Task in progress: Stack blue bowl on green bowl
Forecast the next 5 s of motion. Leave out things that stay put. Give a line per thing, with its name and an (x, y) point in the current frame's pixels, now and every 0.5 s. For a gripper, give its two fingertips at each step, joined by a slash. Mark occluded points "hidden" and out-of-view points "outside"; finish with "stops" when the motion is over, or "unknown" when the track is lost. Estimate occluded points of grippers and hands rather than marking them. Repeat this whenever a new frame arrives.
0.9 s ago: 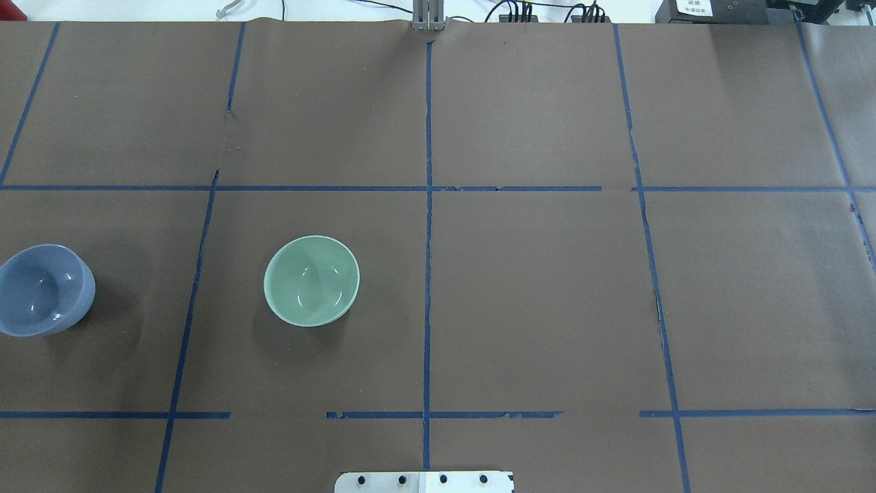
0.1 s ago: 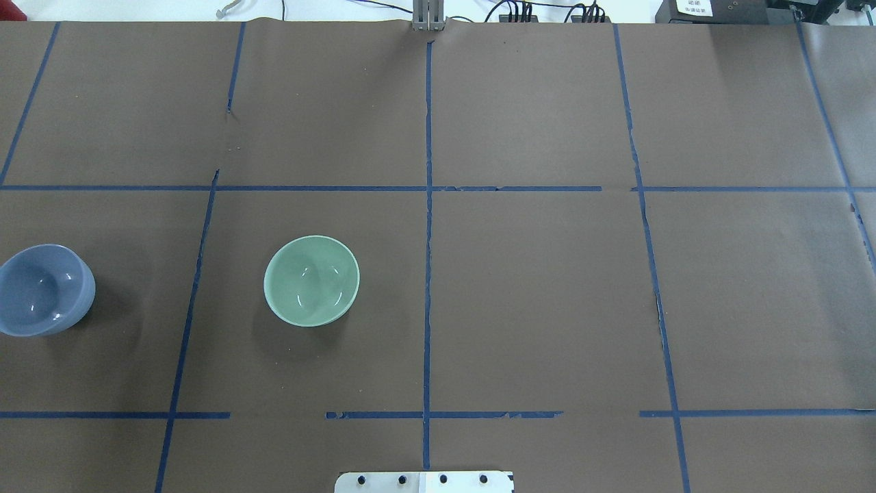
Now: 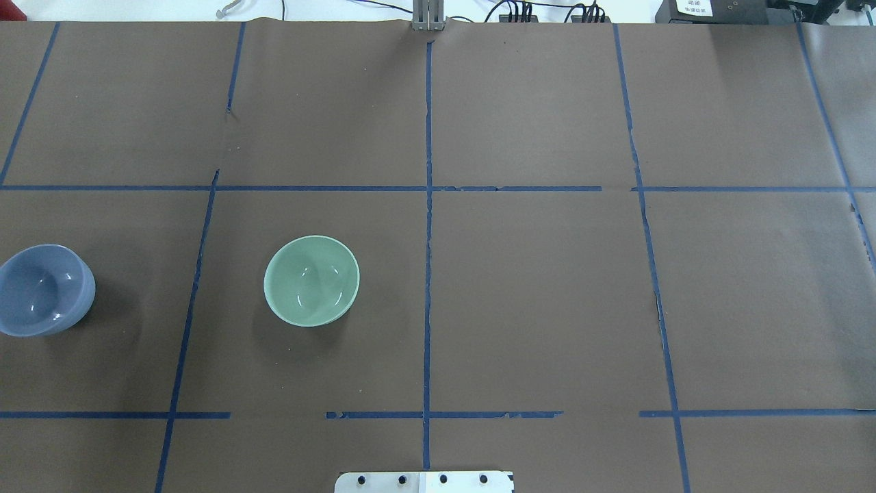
blue bowl: (45, 290) (45, 290) (45, 290) (45, 290) (45, 290) (50, 276) (79, 238) (216, 239) (290, 254) (312, 258) (312, 258)
black robot gripper: outside outside outside (23, 277)/(6, 279) (12, 279)/(1, 281) (9, 270)/(0, 272) (30, 240)/(19, 242) (169, 250)/(159, 252) (247, 268)/(239, 269) (271, 271)/(263, 273) (271, 272)/(263, 274)

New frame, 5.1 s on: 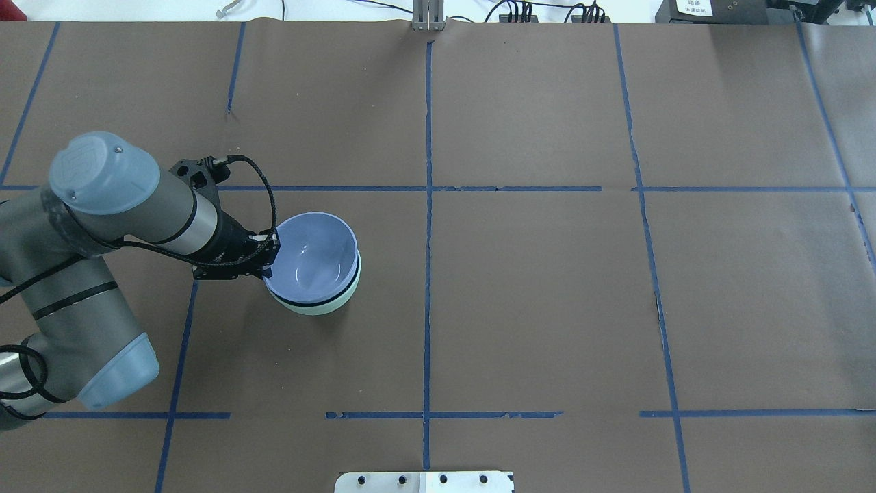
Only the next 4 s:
blue bowl: (312, 259) (311, 269) (311, 279) stops
black robot gripper: (271, 273)/(263, 274) (274, 281)/(260, 284) (278, 289)/(257, 294) (251, 267)/(233, 266) (85, 236)/(67, 233) outside outside outside outside

